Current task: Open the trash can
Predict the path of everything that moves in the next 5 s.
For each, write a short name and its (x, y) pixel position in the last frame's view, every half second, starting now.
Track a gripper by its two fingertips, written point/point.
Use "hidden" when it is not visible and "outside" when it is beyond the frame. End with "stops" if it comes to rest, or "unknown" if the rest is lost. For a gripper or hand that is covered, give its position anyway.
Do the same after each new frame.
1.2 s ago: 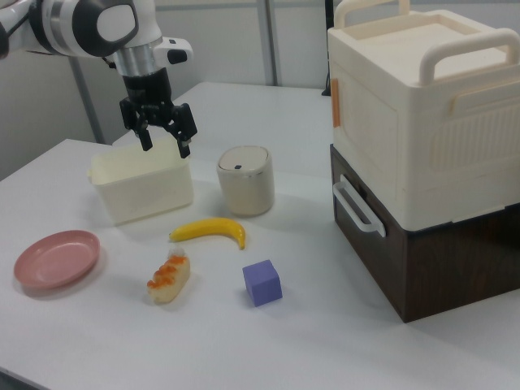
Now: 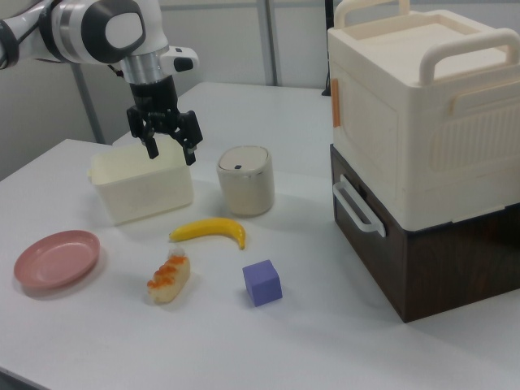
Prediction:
gripper: (193, 163)/(159, 158) (206, 165)/(193, 163) (228, 153)/(228, 153) (238, 160)/(238, 160) (240, 166)/(240, 166) stops

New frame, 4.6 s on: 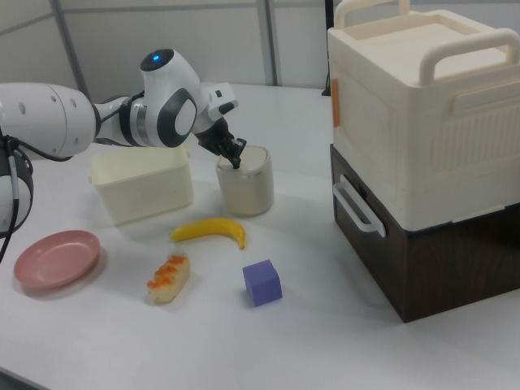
small cream trash can with hinged lid: (246, 180) (246, 180) (246, 180) (246, 180) (246, 180) (246, 180) (246, 173) (246, 167) stops
gripper: (240, 164)/(240, 164) (240, 164)/(240, 164) (240, 164)/(240, 164) (241, 164)/(240, 164) (242, 161)/(242, 161) (242, 148)/(241, 148) (246, 151)/(224, 147) (238, 161)/(210, 155) (217, 174)/(189, 169) (206, 174)/(178, 169) (194, 162)/(165, 156)

